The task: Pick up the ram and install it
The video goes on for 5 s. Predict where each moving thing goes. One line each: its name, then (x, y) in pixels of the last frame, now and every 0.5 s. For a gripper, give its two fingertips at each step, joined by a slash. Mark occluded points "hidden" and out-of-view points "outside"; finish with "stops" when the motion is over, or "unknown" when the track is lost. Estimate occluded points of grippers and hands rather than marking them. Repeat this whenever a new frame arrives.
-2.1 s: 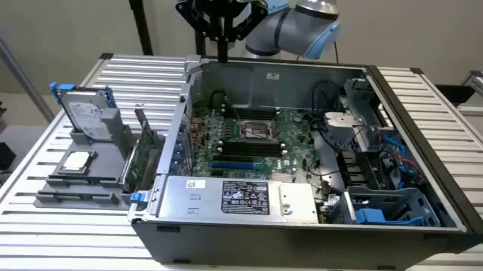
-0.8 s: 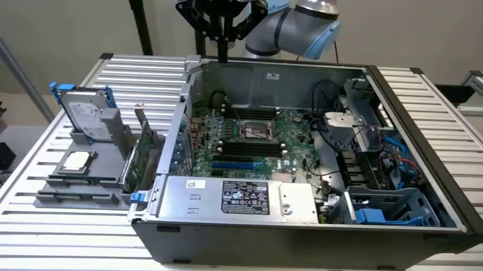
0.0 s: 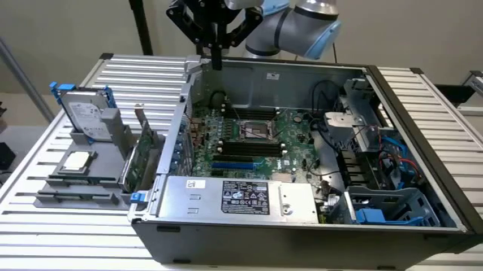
gripper: (219, 65)/(219, 65) (211, 71)/(211, 71) (200, 76)/(200, 76) (188, 81)/(188, 81) (176, 86)/(176, 86) (163, 91)/(163, 91) (150, 96)/(150, 96) (137, 101)/(137, 101) (124, 105)/(124, 105) (112, 110)/(112, 110) (99, 115)/(99, 115)

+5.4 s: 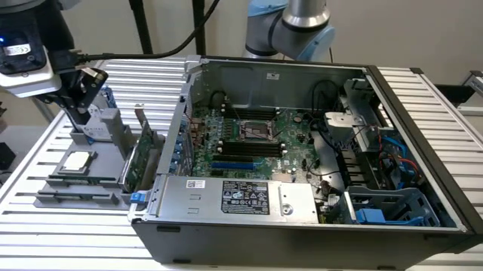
gripper: (88, 118)/(88, 118) (75, 123)/(75, 123) (62, 127)/(62, 127) (49, 130)/(49, 130) (43, 131)/(43, 131) stops

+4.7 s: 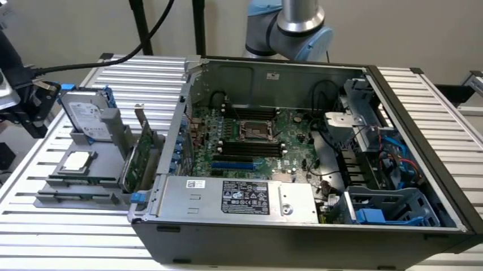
gripper: (43, 133)/(43, 133) (43, 133)/(43, 133) (43, 134)/(43, 134) (43, 135)/(43, 135) (43, 136)/(43, 136) (43, 137)/(43, 137) (44, 138)/(44, 138) (44, 140)/(44, 140) stops

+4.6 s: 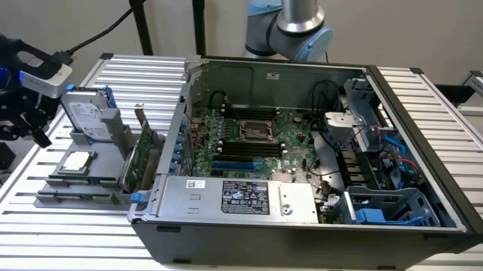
gripper: (45, 142)/(45, 142) (46, 143)/(46, 143) (46, 144)/(46, 144) (47, 146)/(47, 146) (48, 146)/(48, 146) (48, 147)/(48, 147) (50, 148)/(50, 148) (57, 149)/(57, 149) (61, 153)/(61, 153) (71, 136)/(44, 175) (72, 141)/(46, 180)

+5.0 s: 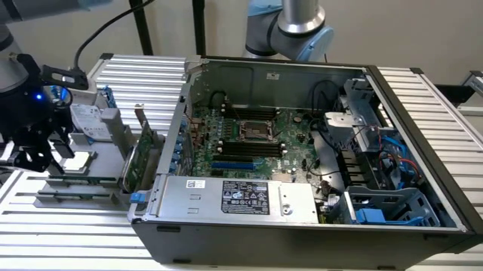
gripper: (72, 141)/(46, 180) (75, 144)/(49, 183) (77, 148)/(52, 187) (78, 151)/(54, 190) (80, 155)/(56, 193) (81, 158)/(58, 197) (83, 162)/(60, 201) (84, 166)/(61, 205) (85, 170)/(64, 209) (86, 172)/(66, 211) (86, 174)/(67, 212)

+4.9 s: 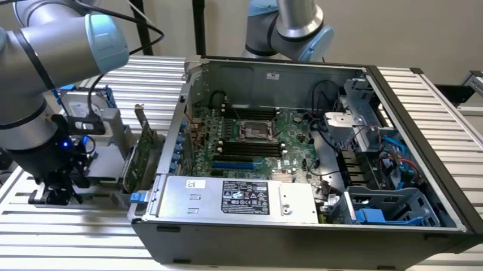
gripper: (86, 173)/(67, 212) (85, 174)/(67, 213) (85, 174)/(66, 213) (78, 196)/(78, 196) (78, 197)/(78, 197) (78, 197)/(78, 197) (78, 197)/(78, 197) (78, 197)/(78, 197) (78, 197)/(78, 197) (77, 196)/(77, 196) (75, 193)/(75, 193)

